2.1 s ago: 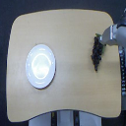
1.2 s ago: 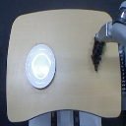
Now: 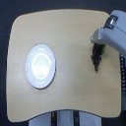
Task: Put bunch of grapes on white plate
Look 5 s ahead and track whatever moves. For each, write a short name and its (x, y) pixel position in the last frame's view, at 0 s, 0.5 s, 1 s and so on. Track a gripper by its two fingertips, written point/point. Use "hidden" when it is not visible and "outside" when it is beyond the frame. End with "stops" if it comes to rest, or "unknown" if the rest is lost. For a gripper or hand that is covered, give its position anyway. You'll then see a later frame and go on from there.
bunch of dark grapes: (98, 52) (98, 52) (98, 52) (98, 52) (96, 52) (95, 52) (94, 50) (91, 50) (85, 50) (75, 56) (60, 68)
robot gripper: (95, 43)/(106, 44) (93, 40)/(104, 41) (92, 41)/(103, 42) (92, 43)/(103, 43) (92, 44)/(101, 44) (94, 44)/(99, 44) (95, 42)/(98, 42) (91, 41)/(94, 42) (84, 42)/(88, 42) (74, 49)/(77, 49) (58, 60)/(62, 60)

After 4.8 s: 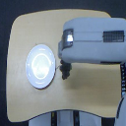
bunch of dark grapes: (66, 65) (52, 71) (49, 68) (45, 68) (42, 69) (42, 70) (41, 70) (41, 70) (40, 68) stops
robot gripper: (64, 58)/(67, 58) (50, 63)/(53, 63) (47, 58)/(50, 58) (43, 56)/(46, 56) (40, 57)/(43, 57) (39, 57)/(43, 57) (37, 58)/(45, 58) (36, 59)/(47, 59) (30, 56)/(43, 56) (29, 52)/(44, 53) (34, 47)/(51, 48)

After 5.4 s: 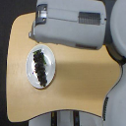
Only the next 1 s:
robot gripper: (38, 42)/(57, 44) (64, 31)/(83, 32) (85, 22)/(104, 23)

